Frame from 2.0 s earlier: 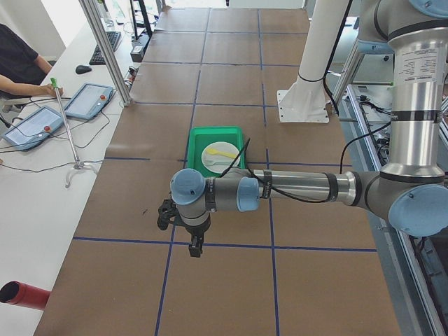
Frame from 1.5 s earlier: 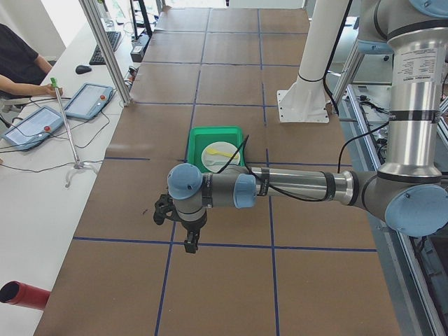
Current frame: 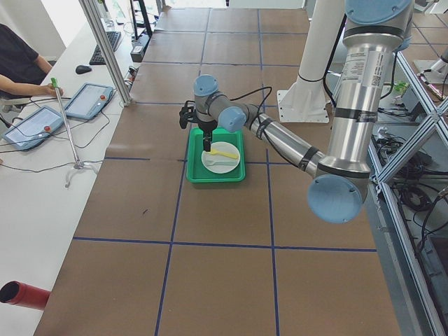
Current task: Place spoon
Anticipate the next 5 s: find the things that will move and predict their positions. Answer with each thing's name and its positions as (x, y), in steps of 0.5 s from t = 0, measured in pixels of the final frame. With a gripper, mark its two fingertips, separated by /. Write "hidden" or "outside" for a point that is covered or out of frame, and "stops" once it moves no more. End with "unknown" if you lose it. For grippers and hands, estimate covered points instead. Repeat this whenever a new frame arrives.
yellow plastic spoon: (221, 153) (221, 153) (221, 153) (221, 153) (221, 153) (221, 153) (221, 153) (221, 152) (219, 148) (217, 139) (214, 129)
robot gripper: (206, 151)/(208, 147) (211, 153)/(212, 149) (216, 155)/(217, 151) (218, 156)/(219, 152) (219, 158)/(220, 153) (220, 158)/(220, 153) (221, 158)/(221, 153) (221, 156)/(221, 153) (220, 151)/(220, 149) (217, 141)/(217, 139) (214, 132)/(214, 130)

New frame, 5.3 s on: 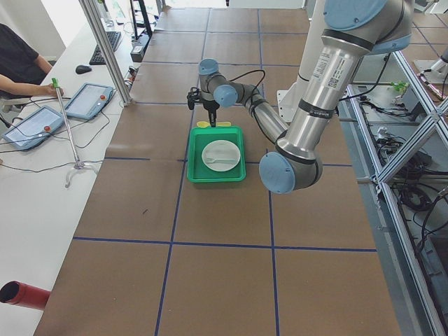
yellow plastic spoon: (213, 125) (216, 131) (218, 135) stops
robot gripper: (213, 127)/(213, 125) (216, 133)/(216, 131) (218, 138)/(218, 136) (218, 140)/(218, 136) (217, 139)/(217, 134) (204, 133)/(205, 129) (185, 134)/(187, 129) (178, 174)/(180, 169) (182, 213)/(184, 208) (187, 252)/(188, 246) (190, 255)/(191, 250)

